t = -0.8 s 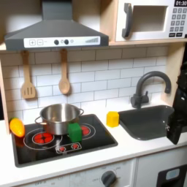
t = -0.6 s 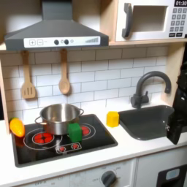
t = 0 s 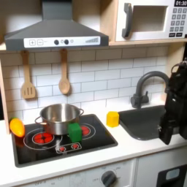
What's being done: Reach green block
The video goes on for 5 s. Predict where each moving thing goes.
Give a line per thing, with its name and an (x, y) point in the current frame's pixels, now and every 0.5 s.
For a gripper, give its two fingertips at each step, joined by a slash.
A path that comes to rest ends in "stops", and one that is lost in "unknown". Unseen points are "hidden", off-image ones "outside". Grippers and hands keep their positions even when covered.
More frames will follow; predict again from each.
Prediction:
gripper: (167, 143)/(183, 138) (150, 141)/(165, 136) (132, 138)/(147, 133) (116, 134)/(131, 130) (103, 132)/(119, 128) (93, 130)/(108, 126) (82, 128)/(97, 124) (75, 127)/(91, 124) (72, 128)/(88, 125) (68, 127)/(83, 124) (67, 128)/(82, 125)

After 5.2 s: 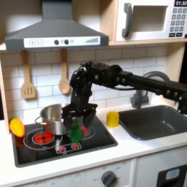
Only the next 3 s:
gripper: (68, 127)/(83, 125) (69, 127)/(84, 125) (68, 128)/(83, 126) (69, 131)/(84, 128) (68, 133)/(83, 129) (68, 137)/(83, 134) (68, 140)/(82, 137)

